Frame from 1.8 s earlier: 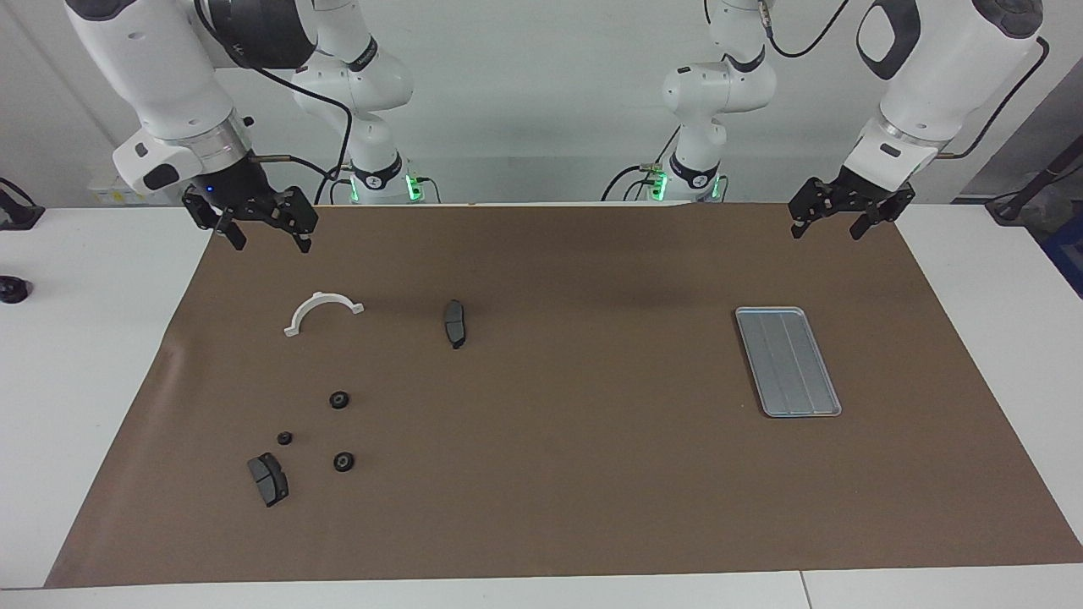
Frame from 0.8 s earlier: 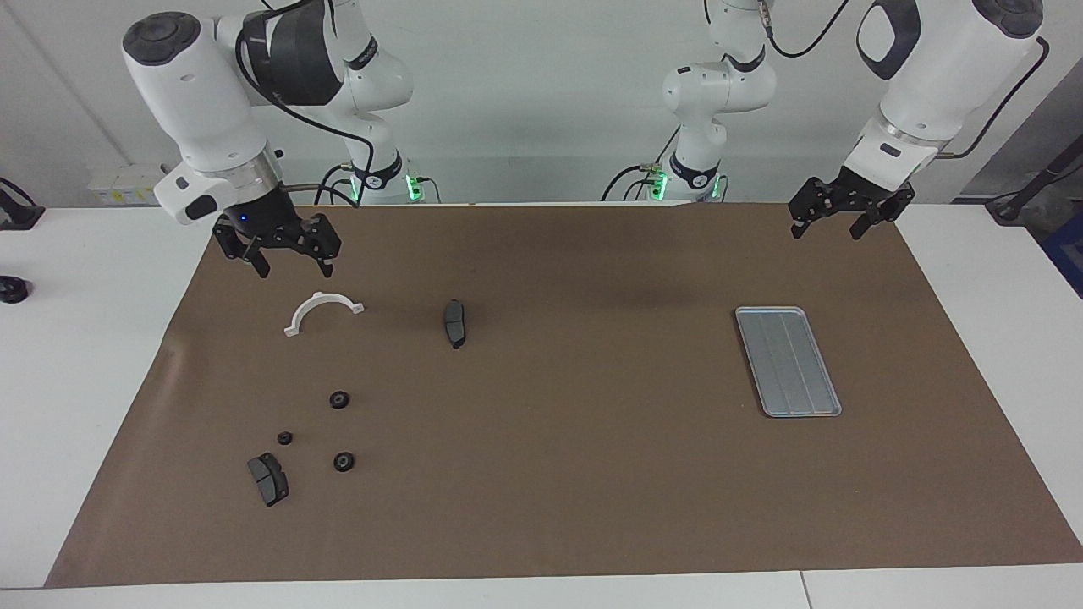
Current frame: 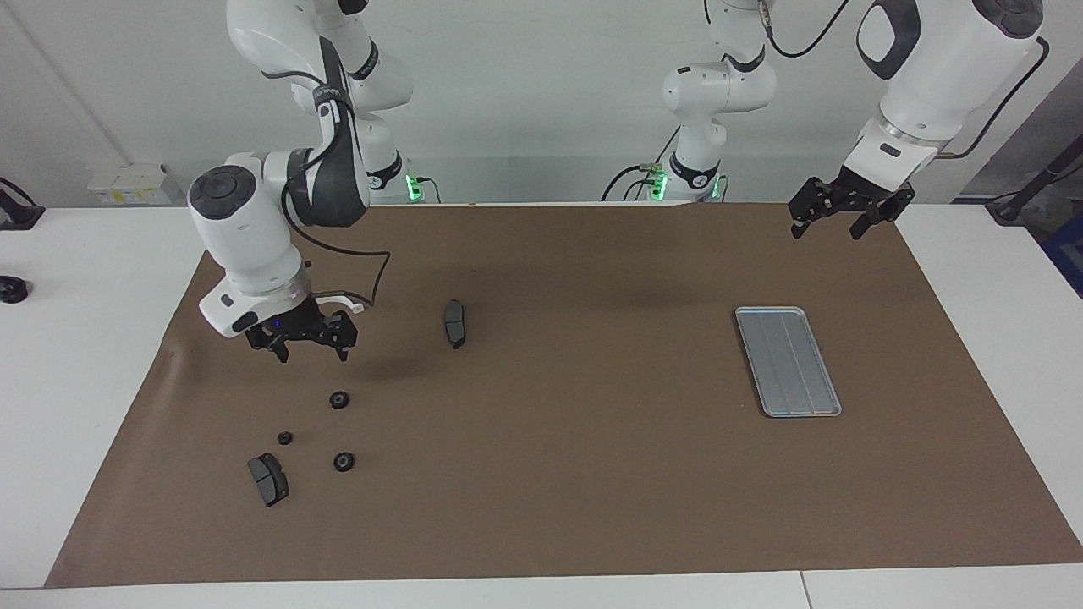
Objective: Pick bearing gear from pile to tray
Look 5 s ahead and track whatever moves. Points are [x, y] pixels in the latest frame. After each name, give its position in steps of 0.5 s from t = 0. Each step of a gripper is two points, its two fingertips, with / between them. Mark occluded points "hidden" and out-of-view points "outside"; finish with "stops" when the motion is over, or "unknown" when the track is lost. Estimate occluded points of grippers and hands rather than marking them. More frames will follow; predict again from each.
black bearing gear: [340, 399] [340, 399] [340, 399] [340, 399] [340, 399] [341, 399] [347, 399] [427, 384] [549, 363] [613, 374] [630, 389]
robot's left gripper: [800, 233]/[854, 233] [800, 233]/[854, 233] [800, 233]/[854, 233] [800, 233]/[854, 233] [800, 233]/[854, 233] [800, 233]/[854, 233] [800, 233]/[854, 233] [800, 233]/[854, 233] [800, 233]/[854, 233] [808, 237]/[863, 236] [804, 263]/[860, 262]
robot's right gripper: [284, 369]/[338, 367] [288, 391]/[340, 390] [303, 402]/[352, 402] [315, 404]/[354, 404] [324, 403]/[349, 403] [327, 403]/[345, 403] [346, 403]/[365, 401] [466, 381]/[485, 376] [576, 360]/[594, 353] [616, 381]/[635, 373] [619, 369]/[660, 355]

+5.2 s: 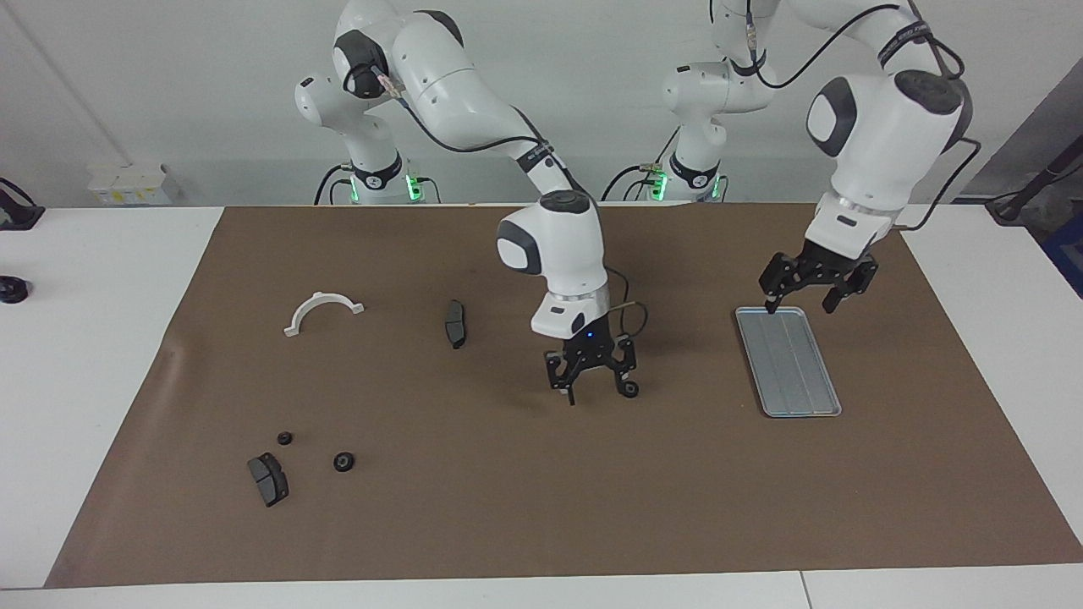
black bearing gear: [630, 389] [630, 389] [630, 389] [630, 389] [630, 389] [680, 375] [820, 351] [835, 347] [788, 344] [772, 345] [772, 345]
black bearing gear: [344, 462] [344, 462] [344, 462] [344, 462] [344, 462] [344, 462] [344, 462] [376, 459] [521, 431] [613, 394] [650, 378]
robot's left gripper: [777, 305]/[831, 303] [669, 374]/[717, 366] [616, 399]/[658, 387] [617, 397]/[643, 389] [624, 397]/[639, 392] [666, 376]/[683, 370] [845, 355]/[862, 352] [826, 351]/[842, 349] [779, 349]/[794, 346] [773, 347]/[814, 340] [813, 328]/[863, 325]
robot's right gripper: [577, 400]/[622, 389] [419, 463]/[467, 460] [300, 483]/[348, 485] [319, 475]/[358, 478] [321, 462]/[357, 464] [326, 460]/[351, 461] [328, 460]/[347, 461] [356, 461]/[375, 461] [521, 432]/[540, 427] [621, 386]/[639, 379] [644, 375]/[670, 364]

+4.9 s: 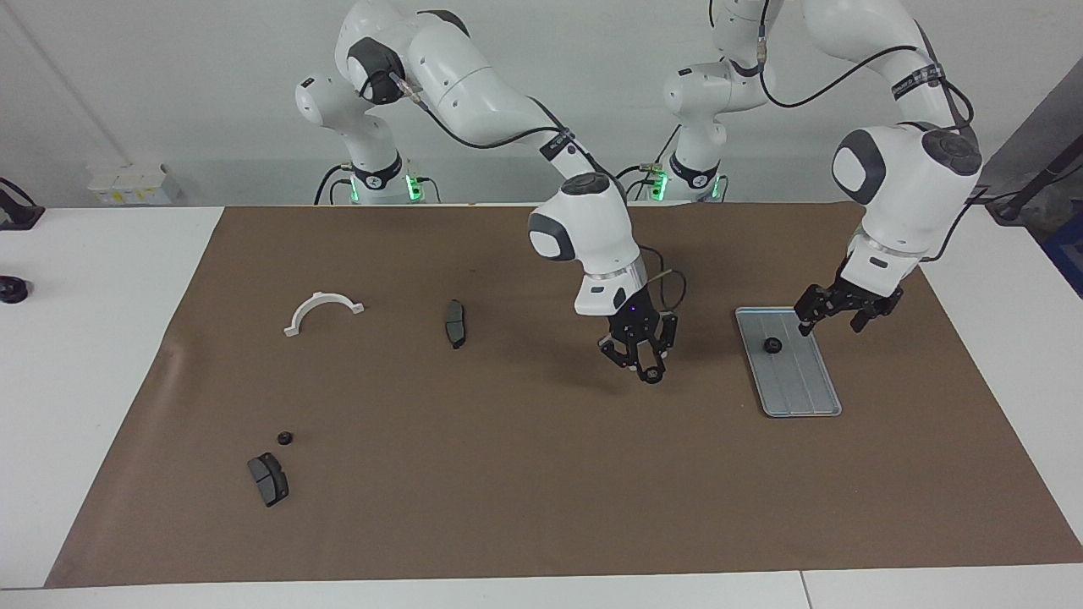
black bearing gear: [652, 374] [643, 391] [640, 398] [640, 398] [640, 398] [640, 398] [650, 401] [740, 386] [809, 356] [790, 337] [790, 337]
small black bearing gear: [284, 438] [284, 438] [284, 438] [284, 438] [284, 438] [284, 438] [284, 438] [284, 438] [284, 438] [289, 438] [356, 433]
robot's left gripper: [811, 331]/[860, 327] [771, 337]/[824, 336] [677, 383]/[725, 375] [626, 397]/[670, 386] [630, 403]/[658, 394] [628, 403]/[656, 394] [638, 405]/[654, 400] [737, 389]/[754, 384] [809, 350]/[826, 346] [791, 339]/[806, 335] [789, 336]/[825, 330]
robot's right gripper: [643, 379]/[662, 371] [634, 373]/[673, 358] [506, 439]/[549, 432] [329, 461]/[373, 460] [240, 451]/[275, 454] [253, 446]/[285, 449] [265, 438]/[290, 441] [272, 436]/[291, 439] [275, 436]/[289, 438] [277, 436]/[289, 438] [341, 434]/[355, 434]

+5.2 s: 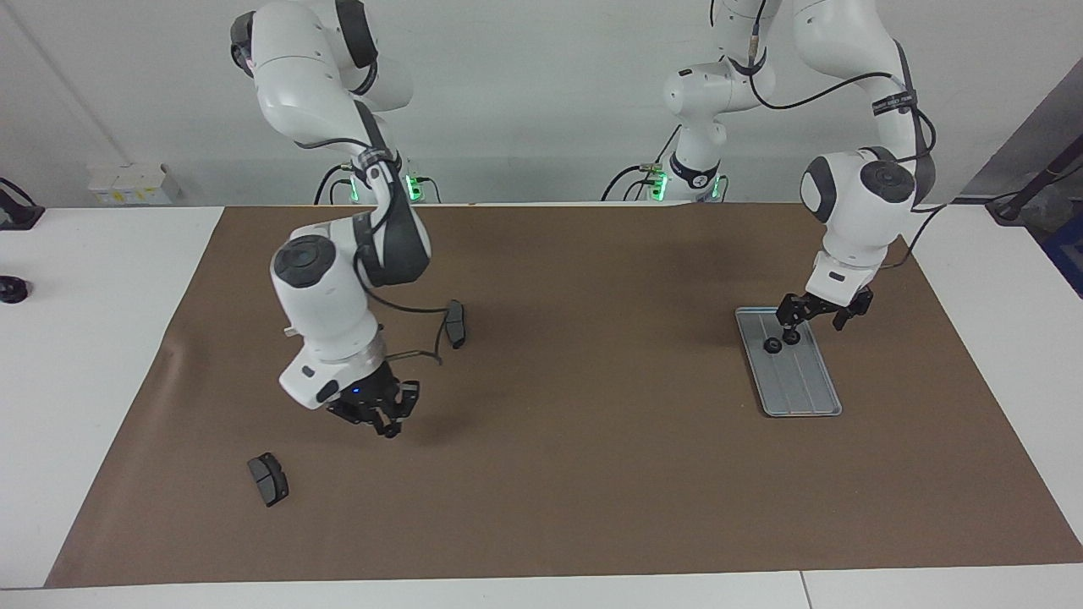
small black bearing gear: [389, 431] [553, 399] [615, 379] [637, 373] [648, 370] stops
robot's left gripper: [796, 334]/[843, 328] [809, 324]/[863, 320] [790, 316]/[847, 315] [774, 324]/[829, 325] [694, 362]/[742, 357] [653, 375]/[689, 367] [649, 376]/[677, 368] [659, 371]/[687, 364] [659, 377]/[685, 368] [655, 381]/[678, 371] [654, 379]/[673, 371]
robot's right gripper: [416, 429]/[430, 426] [565, 396]/[578, 391] [626, 376]/[640, 370] [631, 372]/[668, 355] [540, 419]/[586, 408] [406, 431]/[454, 431] [334, 360]/[383, 364] [242, 289]/[295, 291] [235, 230]/[296, 233] [257, 249]/[317, 249] [265, 249]/[325, 248]

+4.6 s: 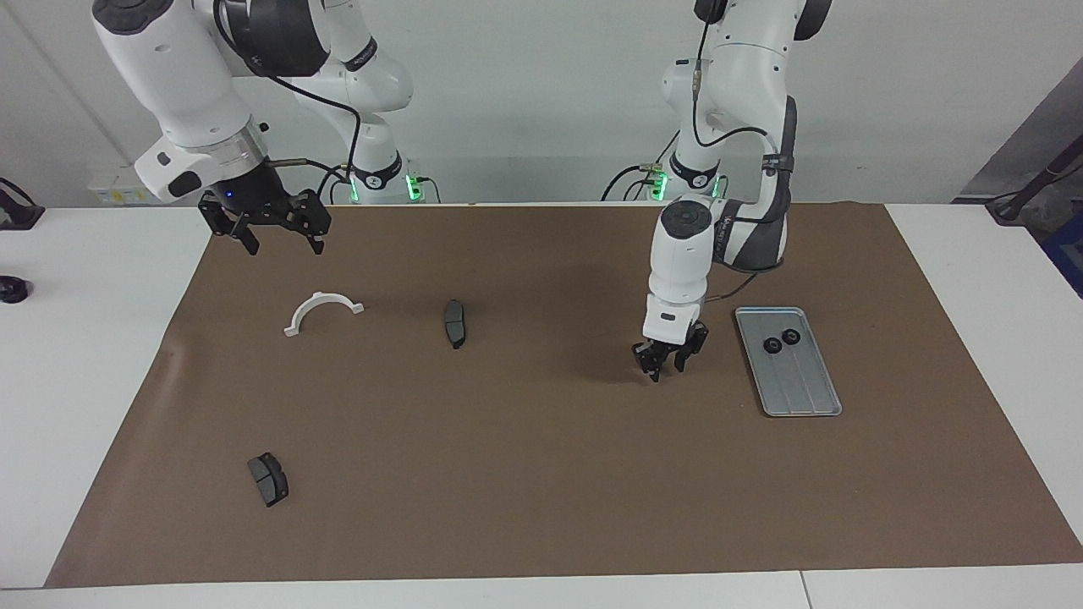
small black bearing gear: [653, 369] [653, 369] [653, 369] [655, 368] [714, 363] [802, 367] stops
robot's left gripper: [653, 381]/[676, 371] [653, 379]/[673, 370] [650, 378]/[669, 369] [655, 375]/[665, 371] [741, 364]/[752, 361] [817, 370]/[829, 368] [793, 379]/[816, 376] [776, 356]/[826, 353] [740, 317]/[792, 317] [776, 256]/[834, 253] [793, 226]/[854, 226]

